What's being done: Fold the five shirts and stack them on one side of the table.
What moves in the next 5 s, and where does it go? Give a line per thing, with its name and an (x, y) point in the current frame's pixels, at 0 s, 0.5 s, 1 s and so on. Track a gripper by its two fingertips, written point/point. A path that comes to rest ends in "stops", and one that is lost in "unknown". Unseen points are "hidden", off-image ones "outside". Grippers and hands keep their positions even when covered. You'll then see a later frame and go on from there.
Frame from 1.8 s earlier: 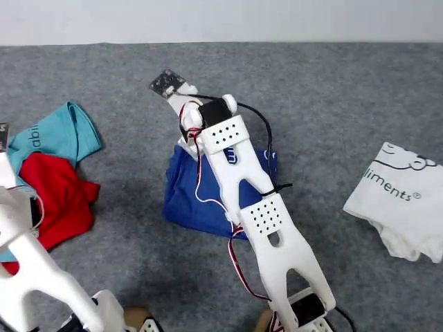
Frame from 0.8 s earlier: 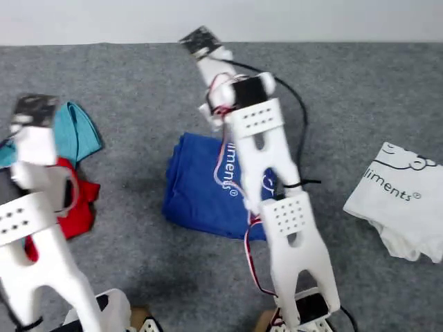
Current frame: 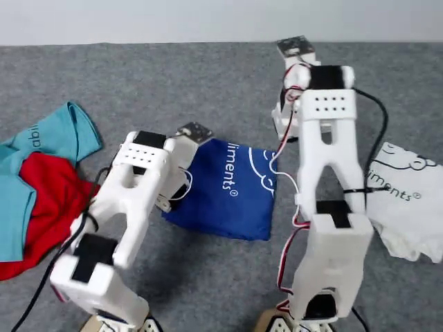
folded blue shirt: (219, 187) (219, 187) (219, 187) (217, 188) (217, 188) (217, 188) (217, 188) (217, 188) (217, 188) (247, 175) (273, 162)
left gripper: (161, 202)/(174, 209) (149, 197)/(164, 204) (154, 195)/(168, 202) (164, 206)/(176, 212) (123, 201)/(136, 206) (82, 195)/(96, 200) (43, 214)/(58, 216) (31, 221)/(45, 222) (31, 221)/(45, 222) (32, 221)/(45, 223) (33, 223)/(47, 225)
right gripper: (289, 140)/(302, 137) (295, 143)/(308, 140) (299, 145)/(311, 142) (299, 145)/(311, 142) (293, 170)/(310, 169) (288, 196)/(309, 196) (242, 210)/(271, 216) (228, 215)/(264, 225) (235, 210)/(246, 212) (278, 187)/(288, 185) (316, 165)/(325, 160)

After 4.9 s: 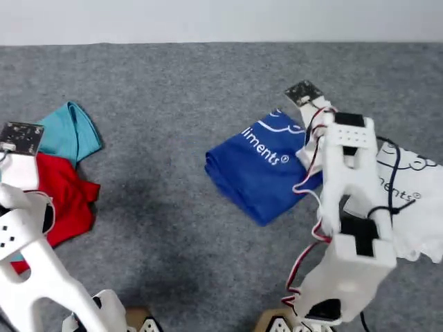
folded blue shirt: (270, 165) (277, 159) (278, 159) (278, 159) (278, 159) (277, 159) (277, 159) (282, 159) (302, 160) (348, 163) (383, 175)
right gripper: (313, 169)/(321, 164) (313, 160)/(329, 156) (301, 159)/(331, 158) (288, 160)/(332, 179) (282, 161)/(326, 184) (281, 159)/(309, 175) (286, 159)/(299, 165) (297, 157)/(307, 161) (318, 153)/(328, 157) (366, 151)/(375, 155) (404, 165)/(413, 170)

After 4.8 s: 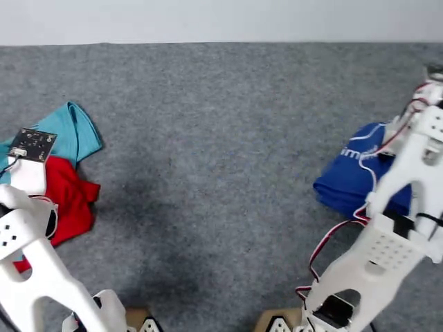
folded blue shirt: (374, 170) (397, 182) (406, 192) (415, 202) stops
left gripper: (35, 226)/(48, 230) (35, 226)/(48, 230) (35, 226)/(48, 230) (37, 230)/(51, 233) (37, 230)/(51, 234) (37, 230)/(51, 234) (37, 230)/(51, 234) (34, 229)/(49, 232) (13, 228)/(36, 235) (1, 225)/(23, 236) (2, 222)/(15, 230)
right gripper: (391, 158)/(400, 162) (423, 177)/(431, 182) (433, 190)/(441, 195) (437, 202)/(442, 209) (413, 190)/(433, 206) (371, 196)/(397, 204) (374, 174)/(397, 182) (384, 167)/(403, 175) (364, 178)/(381, 182) (347, 204)/(363, 207) (341, 226)/(356, 229)

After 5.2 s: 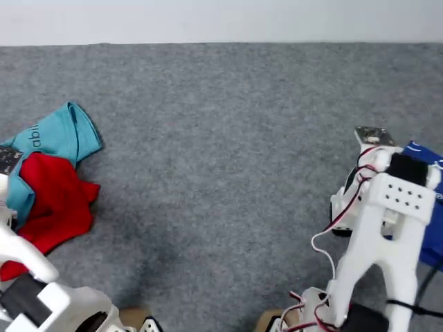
teal shirt: (33, 166) (53, 152) (73, 137) (102, 131) (170, 158) (144, 180) (138, 187) (134, 187) (134, 187) (133, 186) (127, 180)
left gripper: (4, 222)/(12, 225) (32, 149)/(42, 153) (61, 75)/(72, 80) (94, 22)/(106, 28) (151, 48)/(159, 58) (67, 161)/(77, 168) (51, 173)/(73, 190) (120, 213)/(148, 240) (146, 212)/(164, 240) (156, 207)/(161, 216) (128, 166)/(134, 174)
right gripper: (340, 232)/(354, 234) (338, 236)/(353, 238) (337, 241)/(351, 243) (336, 245)/(350, 246) (336, 245)/(350, 246) (336, 245)/(350, 246) (336, 245)/(350, 246) (336, 245)/(350, 246) (336, 245)/(350, 246) (336, 243)/(351, 244) (339, 238)/(353, 238)

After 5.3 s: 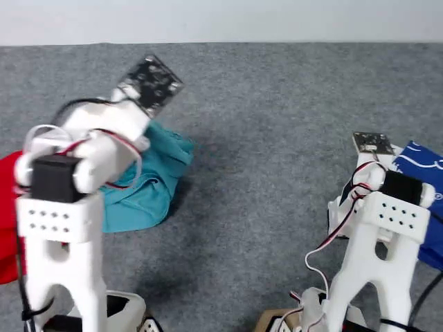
teal shirt: (123, 176) (97, 185) (84, 196) (83, 198) (91, 181) (157, 176) (183, 191) (188, 198) stops
left gripper: (111, 141)/(118, 148) outside (0, 210)/(6, 214) outside (29, 126)/(37, 130) (154, 125)/(162, 131) (208, 136)/(226, 156) (172, 141)/(197, 168) (111, 178)/(137, 203) (96, 232)/(117, 255) (101, 231)/(120, 250)
right gripper: (341, 234)/(355, 234) (305, 220)/(319, 217) (253, 210)/(265, 203) (225, 201)/(237, 193) (259, 187)/(272, 180) (311, 181)/(325, 174) (346, 197)/(359, 192) (352, 205)/(366, 199) (346, 204)/(359, 199) (343, 208)/(356, 203) (340, 207)/(354, 203)

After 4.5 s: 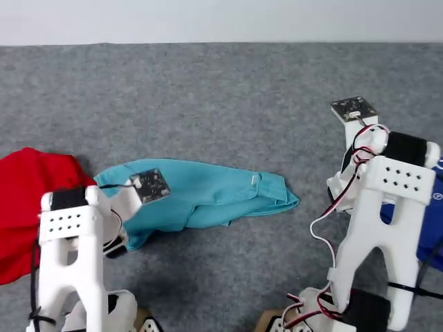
left gripper: (96, 232)/(117, 255) (101, 231)/(120, 250) (115, 214)/(122, 222) (125, 217)/(131, 224) (119, 203)/(125, 210) (108, 200)/(114, 207) (106, 200)/(112, 207) (106, 202)/(113, 209) stops
right gripper: (343, 208)/(356, 203) (340, 207)/(354, 203) (326, 204)/(340, 199) (326, 204)/(340, 199) (326, 204)/(340, 199) (287, 209)/(302, 201) (272, 209)/(290, 197) (264, 208)/(284, 191) (256, 207)/(279, 185) (260, 203)/(279, 186) (263, 200)/(279, 186)

